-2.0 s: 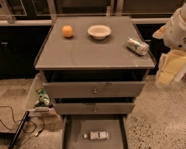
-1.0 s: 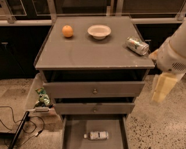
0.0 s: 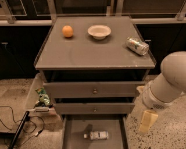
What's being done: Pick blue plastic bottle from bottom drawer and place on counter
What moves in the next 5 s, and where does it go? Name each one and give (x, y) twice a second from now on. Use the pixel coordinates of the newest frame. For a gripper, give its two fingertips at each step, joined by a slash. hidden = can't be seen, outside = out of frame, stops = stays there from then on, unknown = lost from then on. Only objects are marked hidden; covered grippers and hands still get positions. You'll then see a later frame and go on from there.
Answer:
robot gripper with yellow fingers: (137, 88)/(141, 134) (132, 100)/(134, 140) (127, 112)/(127, 147) (123, 118)/(123, 148) (123, 119)/(122, 148) (118, 120)/(117, 148) (115, 122)/(114, 148) (114, 122)/(113, 148) (111, 122)/(110, 148) (107, 122)/(108, 148) (103, 123)/(106, 148)

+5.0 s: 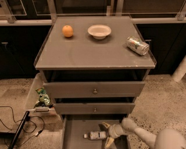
clear plastic bottle with white cap: (96, 136) (96, 136) (96, 135) (98, 136) (100, 136) (101, 135) (103, 132) (103, 131) (106, 128) (109, 124) (112, 119)
robot gripper with yellow fingers: (103, 123)/(106, 148) (101, 125)/(104, 146) (99, 129)/(101, 142) (101, 129)/(103, 142) (103, 129)/(104, 141) (105, 128)/(107, 140) (107, 125)/(109, 137) (108, 124)/(110, 137) (111, 120)/(113, 134) (114, 116)/(116, 131) (117, 111)/(119, 127)

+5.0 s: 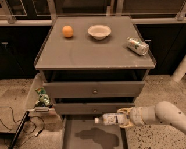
clear plastic bottle with white cap: (112, 119) (114, 110) (116, 95) (116, 84) (116, 76) (114, 71) (110, 58) (99, 49) (93, 41) (94, 45) (95, 48)
robot gripper with yellow fingers: (117, 111)/(119, 127) (119, 101)/(121, 117) (121, 86)/(124, 102) (122, 74)/(125, 92) (122, 65)/(125, 85) (119, 60)/(123, 79) (115, 48)/(120, 65) (105, 39)/(108, 55) (100, 33)/(100, 49) (101, 37)/(100, 52) (102, 41)/(101, 55)

